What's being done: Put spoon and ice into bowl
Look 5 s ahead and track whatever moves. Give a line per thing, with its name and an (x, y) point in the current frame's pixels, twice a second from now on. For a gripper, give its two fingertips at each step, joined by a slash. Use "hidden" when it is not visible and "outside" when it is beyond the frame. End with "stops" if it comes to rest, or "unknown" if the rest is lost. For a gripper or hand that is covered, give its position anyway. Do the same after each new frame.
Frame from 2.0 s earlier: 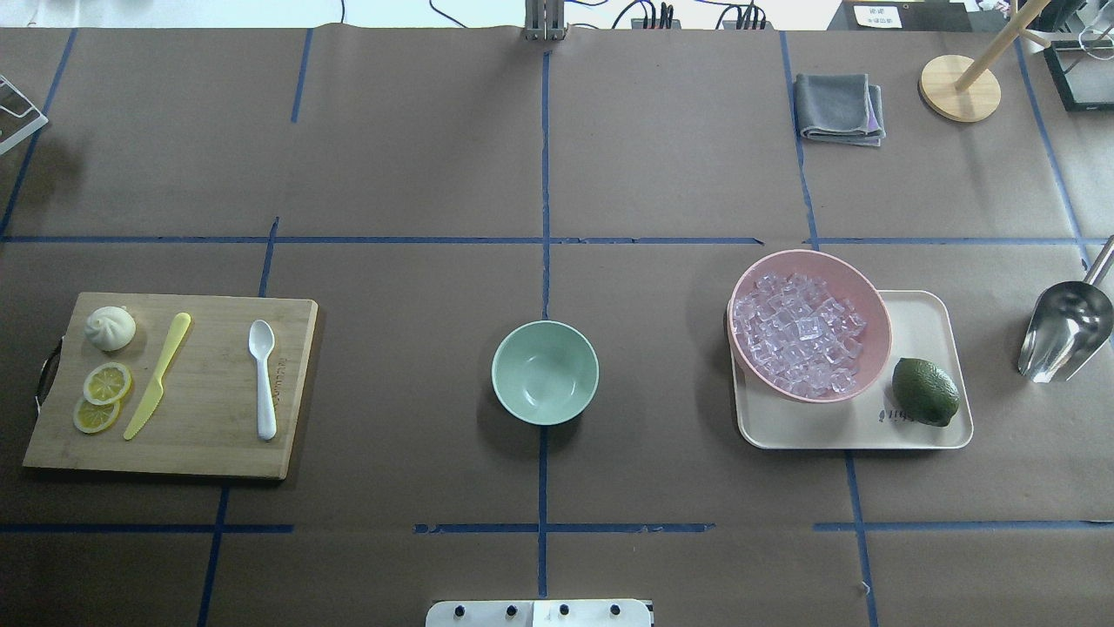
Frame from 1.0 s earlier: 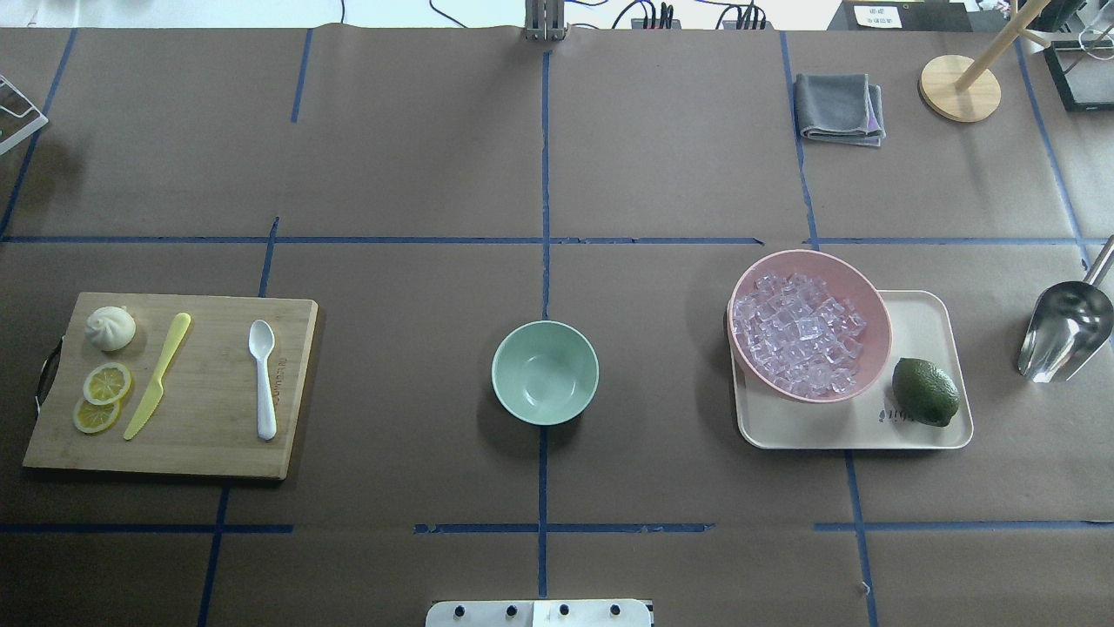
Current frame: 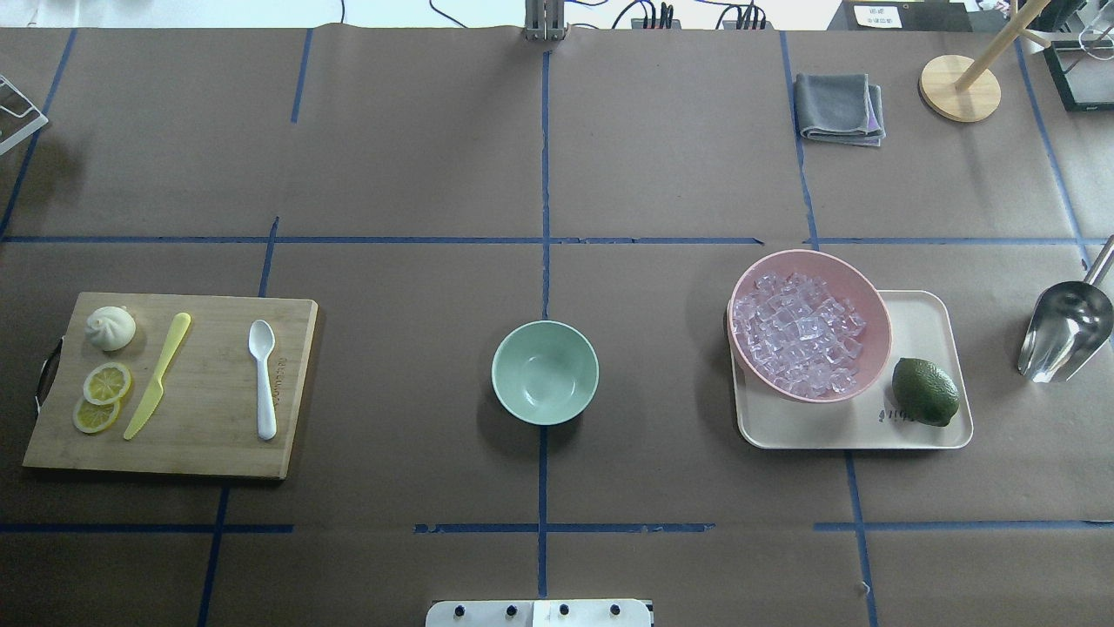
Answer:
white plastic spoon: (263, 376) (263, 376) (263, 376) (263, 376) (263, 376) (263, 376) (262, 376) (282, 368) (318, 352) (354, 337) (415, 344)
robot's left gripper: outside (1, 280)/(67, 284) (125, 321)/(192, 316) (192, 363)/(258, 358) (218, 390)/(285, 387) (228, 393)/(289, 391) (248, 395)/(272, 394) (253, 395)/(268, 394) (261, 388)/(276, 388) (309, 358)/(321, 365) (391, 342)/(402, 353)

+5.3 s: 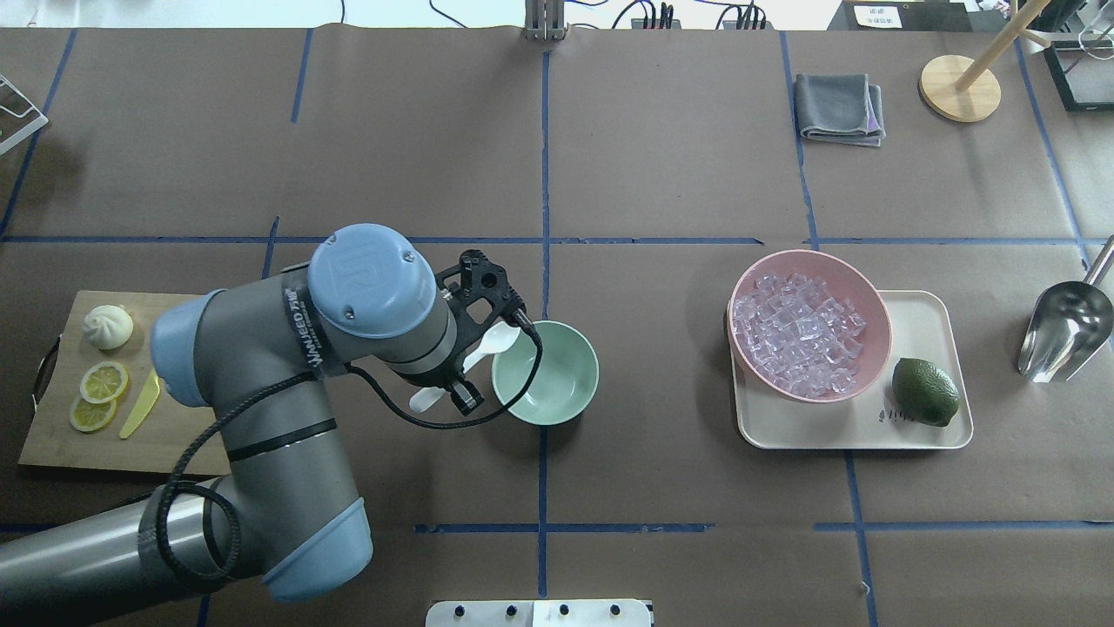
white plastic spoon: (470, 364) (512, 382) (527, 385) stops
robot's left gripper: (444, 369)/(453, 381) (490, 387)/(499, 399) (484, 367)/(517, 413) (424, 314)/(469, 363) (245, 241)/(301, 277) (14, 205)/(83, 226) outside outside outside stops
robot's right gripper: outside outside outside outside outside outside outside outside (1020, 245)/(1084, 237) (863, 262)/(933, 262) (792, 305)/(859, 301)

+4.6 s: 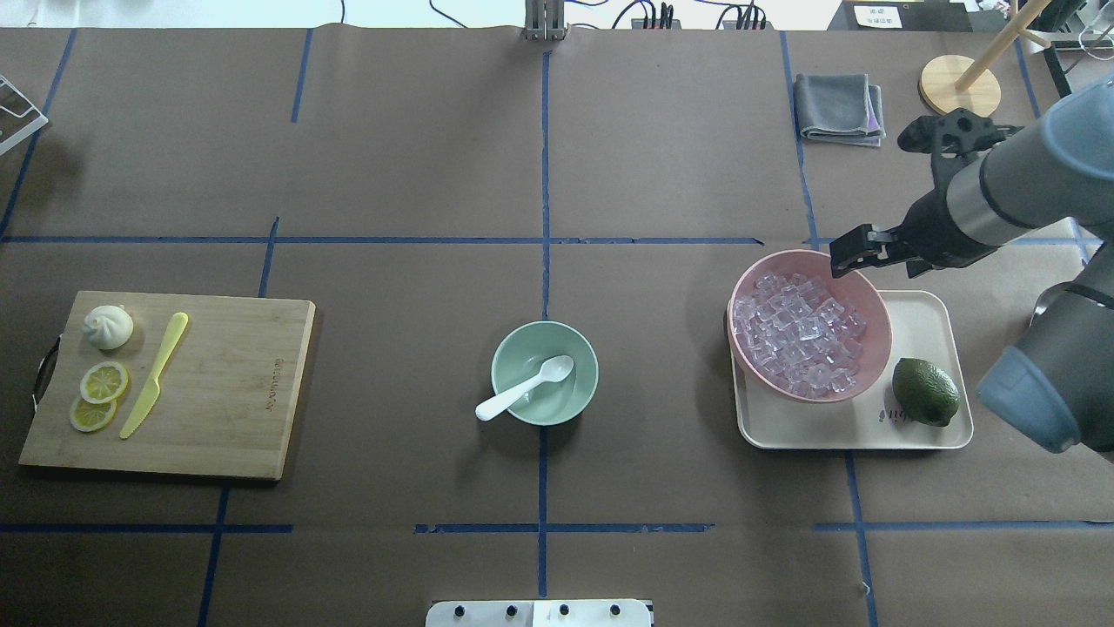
robot's right gripper: (835, 272)/(905, 271) (789, 311)/(854, 307) (784, 330)/(838, 324) (789, 334)/(826, 330) (793, 331)/(811, 329) (734, 313)/(753, 313) (611, 328)/(630, 330) (535, 335)/(551, 342) (546, 345)/(562, 354) (543, 357)/(576, 374) (520, 342)/(582, 371)

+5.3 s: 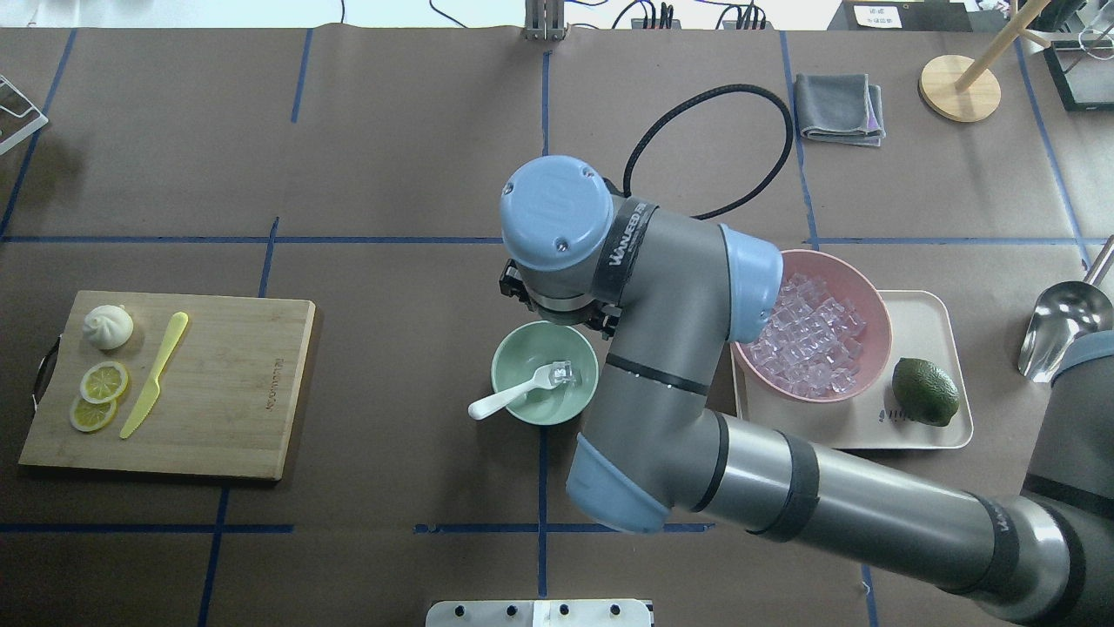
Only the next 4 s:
robot's right gripper: (541, 305)/(608, 330) (666, 222)/(738, 233) (833, 220)/(909, 217) (1023, 244)/(1101, 230) outside outside outside stops

